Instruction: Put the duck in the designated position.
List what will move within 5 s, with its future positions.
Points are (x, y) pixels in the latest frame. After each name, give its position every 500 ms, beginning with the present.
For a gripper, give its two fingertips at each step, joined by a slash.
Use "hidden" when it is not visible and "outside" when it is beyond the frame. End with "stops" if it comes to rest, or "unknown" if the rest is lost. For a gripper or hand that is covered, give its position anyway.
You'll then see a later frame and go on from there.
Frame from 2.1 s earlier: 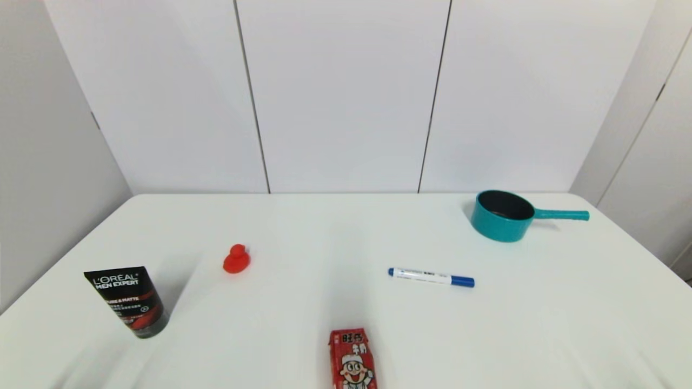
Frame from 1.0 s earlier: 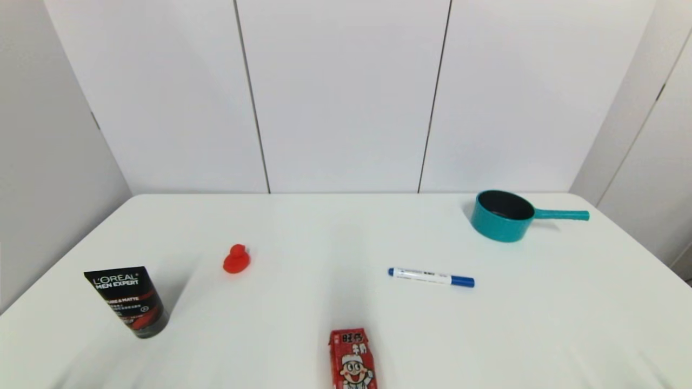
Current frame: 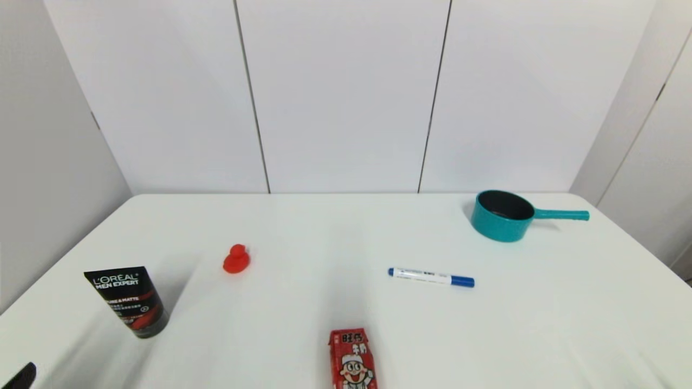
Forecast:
robot's left gripper: outside/(38, 369) outside/(8, 255) outside/(61, 109) (65, 61)/(143, 83) (152, 103)/(209, 125) (184, 173)/(231, 191) (196, 204)/(243, 216) (196, 235)/(241, 249) (204, 243)/(248, 258) (206, 250)/(250, 265) (208, 252)/(251, 267)

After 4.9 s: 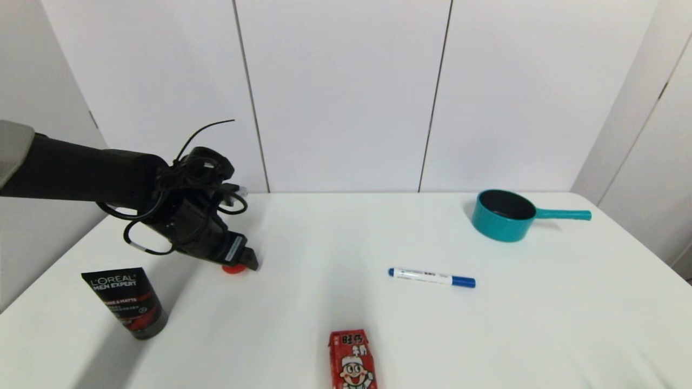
red rubber duck: (237, 259) (237, 259) (234, 259) (253, 238) (279, 208) (308, 181) (390, 202) (442, 258) (444, 292) (446, 308) hidden
robot's left gripper: (208, 252)/(251, 267) (211, 252)/(253, 267) (222, 258)/(243, 266) (224, 258)/(240, 263) (241, 212)/(258, 218) (294, 183)/(311, 192) (375, 194)/(393, 209) (427, 247)/(446, 267) (427, 285)/(444, 303) (428, 302)/(444, 319) (431, 307)/(447, 324)

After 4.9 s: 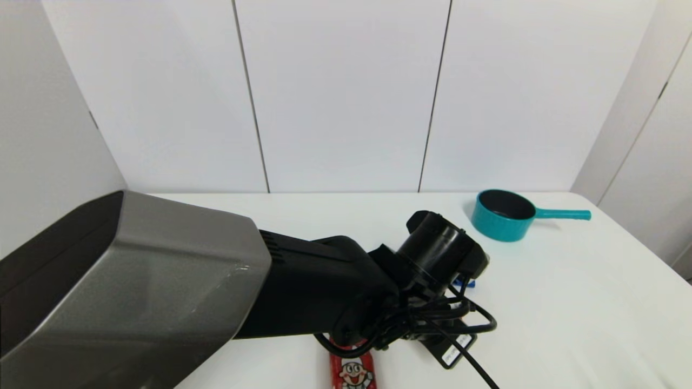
robot's left gripper: (430, 306)/(446, 323) (431, 307)/(450, 327) (426, 294)/(463, 330) (412, 230)/(466, 269) (307, 159)/(365, 193) (92, 173)/(162, 201) (3, 322)/(84, 349) outside outside stops

